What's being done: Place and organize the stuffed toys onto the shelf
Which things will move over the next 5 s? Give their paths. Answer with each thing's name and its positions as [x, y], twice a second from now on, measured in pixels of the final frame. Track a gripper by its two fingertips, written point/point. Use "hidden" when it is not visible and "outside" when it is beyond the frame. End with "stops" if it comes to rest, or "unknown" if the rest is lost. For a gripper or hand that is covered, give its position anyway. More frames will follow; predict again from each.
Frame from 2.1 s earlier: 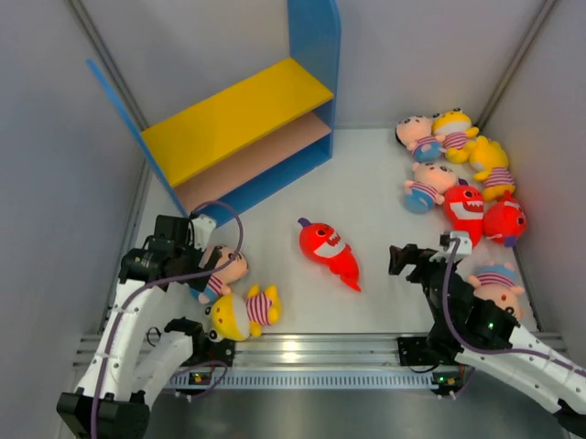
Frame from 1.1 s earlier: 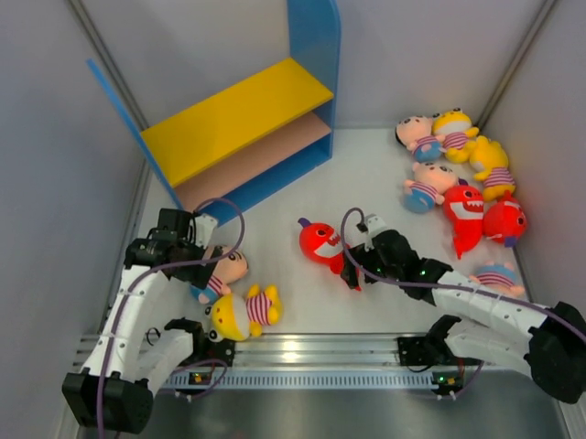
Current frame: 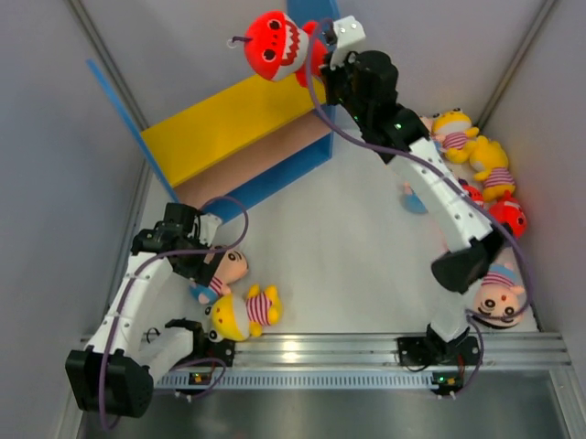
red shark plush: [286, 49] [275, 68] [286, 65] stops
red shark plush: [464, 216] [464, 216] [464, 216] [464, 216] [466, 212] [455, 194] [324, 169] [239, 164] stops
robot's left gripper: [179, 267]/[208, 281] [183, 265]/[212, 278] [184, 265]/[213, 278] [184, 264]/[213, 278] [184, 260]/[213, 274] [183, 250]/[212, 264] [187, 162]/[221, 185] [211, 161]/[237, 181] [216, 169]/[217, 170] [218, 167]/[219, 168] [220, 165]/[221, 166]
robot's right gripper: [324, 75]/[325, 74] [307, 93]/[308, 92] [300, 113]/[331, 105] [461, 183]/[488, 200] [454, 211]/[478, 229] [477, 200]/[479, 201] [346, 144]/[347, 143] [249, 178]/[251, 177] [241, 213]/[259, 182] [269, 207]/[273, 181] [256, 199]/[259, 181]

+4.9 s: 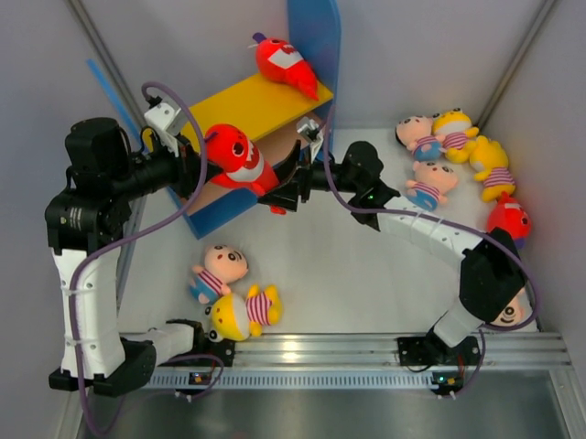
red shark plush: [242, 165] [243, 139] [262, 45] [234, 95] [235, 80] [243, 92] stops
red shark plush: [508, 222] [508, 222] [508, 222] [508, 222] [508, 222] [508, 222] hidden [508, 220] [481, 202] [303, 186] [257, 214]
robot's left gripper: [220, 165]/[221, 166] [206, 153]/[228, 170] [149, 153]/[192, 162] [146, 157]/[188, 167] [141, 159]/[185, 170] [139, 160]/[183, 170] [146, 163]/[189, 175] [148, 163]/[191, 175] [164, 164]/[203, 179] [172, 164]/[209, 180] [221, 194]/[245, 213]
robot's right gripper: [257, 199]/[259, 182] [259, 183]/[260, 181] [275, 83]/[276, 83] [258, 123]/[260, 122] [244, 113]/[261, 111] [246, 125]/[276, 118] [493, 170]/[525, 192] [501, 214]/[522, 229] [487, 177]/[489, 177] [321, 183]/[321, 181] [268, 205]/[267, 203]

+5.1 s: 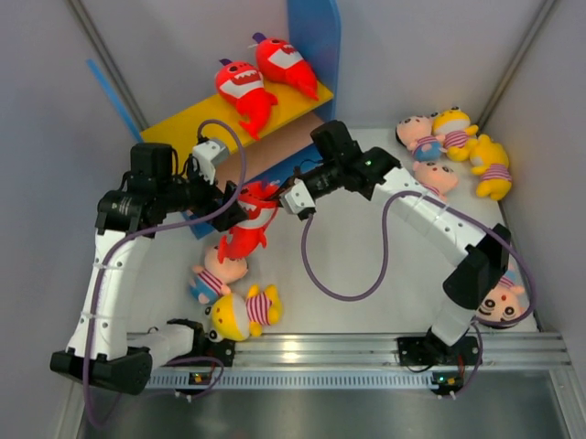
red shark plush: [250, 219] [236, 215] [210, 169] [193, 115] [198, 117] [202, 123] stops
boy doll in striped shirt: [430, 187] [430, 187] [430, 187] [430, 187] [430, 187] [430, 187] [430, 187] [430, 187] [429, 185] [397, 178] [310, 176]
robot's left gripper: [224, 195]/[248, 215] [237, 205]/[237, 205] [202, 142]/[203, 142] [184, 100]/[185, 100] [182, 103]/[184, 102] [174, 110]/[195, 101] [172, 106]/[200, 94] [167, 120]/[208, 122] [162, 151]/[203, 164] [168, 158]/[207, 174] [194, 180]/[226, 199]
robot's right gripper: [266, 205]/[265, 204] [248, 200]/[246, 197] [250, 189]/[261, 148] [258, 188]/[276, 153] [265, 190]/[285, 158] [270, 188]/[292, 155] [276, 181]/[302, 156] [397, 161]/[427, 172] [417, 185]/[437, 199] [415, 190]/[416, 190] [317, 166]/[318, 165]

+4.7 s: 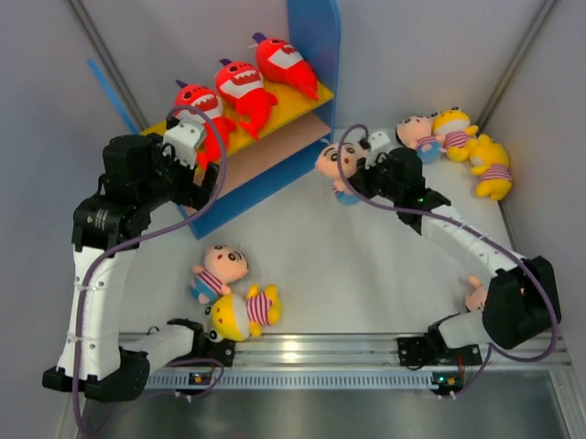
boy doll in striped shirt: [342, 171] [280, 180] [240, 188] [237, 187] [232, 182] [233, 178] [243, 175] [284, 162] [293, 141] [292, 126] [292, 122]
robot's left gripper: [181, 168]/[216, 186] [208, 184]/[237, 204] [216, 188]/[234, 198] [222, 192]/[224, 193] [216, 186]/[218, 187] [213, 184]/[215, 185] [192, 174]/[226, 190] [180, 172]/[216, 188] [176, 170]/[213, 186] stops
robot's right gripper: [353, 178]/[353, 178] [279, 184]/[280, 183] [247, 200]/[248, 199] [244, 209]/[251, 188] [259, 219]/[269, 201] [246, 201]/[248, 198] [269, 192]/[270, 192] [312, 178]/[312, 178] [310, 152]/[310, 152] [304, 133]/[307, 133] [311, 145]/[331, 143]

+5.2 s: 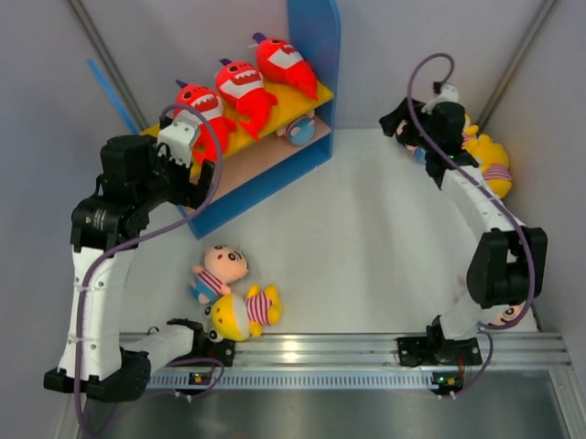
boy doll in striped shirt: [419, 138] [419, 137] [417, 136] [405, 153] [379, 177] [317, 174] [271, 167] [261, 158] [254, 148] [267, 139] [268, 137]
robot's left gripper: [174, 170]/[211, 186] [170, 169]/[207, 184] [169, 169]/[206, 184] [165, 169]/[203, 184] [162, 170]/[200, 185] stops
robot's right gripper: [380, 121]/[402, 128] [427, 132]/[436, 149] [429, 144]/[431, 148] [427, 159]/[427, 159] [390, 179]/[391, 179] [335, 170]/[335, 170] [284, 156]/[284, 157] [277, 146]/[277, 146] [269, 141]/[270, 142] [282, 132]/[282, 132] [282, 135]/[282, 135]

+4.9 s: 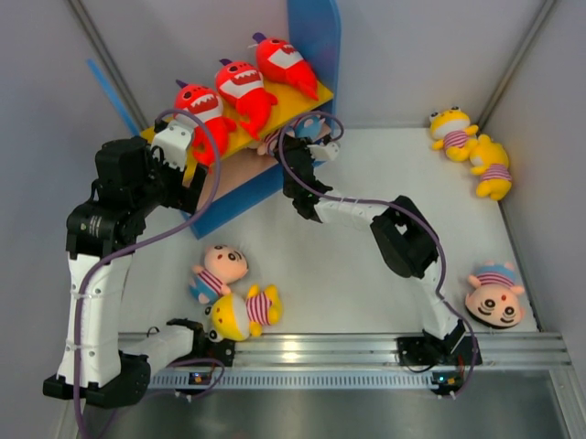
boy doll in striped shirt: [495, 296] [495, 296] [495, 296] [495, 296] [495, 296] [497, 291] [488, 276] [377, 193] [303, 194] [243, 195] [244, 197]
robot's left gripper: [160, 170]/[199, 187] [160, 170]/[199, 187] [162, 171]/[201, 188] [170, 172]/[208, 193] [171, 173]/[208, 194] [171, 174]/[209, 194] [172, 173]/[209, 194] [176, 188]/[211, 208] [208, 200]/[233, 226] [222, 196]/[243, 223] [238, 209]/[238, 209]
robot's right gripper: [282, 135]/[282, 135] [276, 130]/[284, 139] [294, 138]/[318, 154] [455, 216]/[468, 248] [501, 253]/[505, 283] [496, 256]/[503, 283] [490, 260]/[491, 261] [337, 188]/[338, 187] [256, 207]/[256, 205] [245, 211]/[244, 210] [251, 219]/[246, 203]

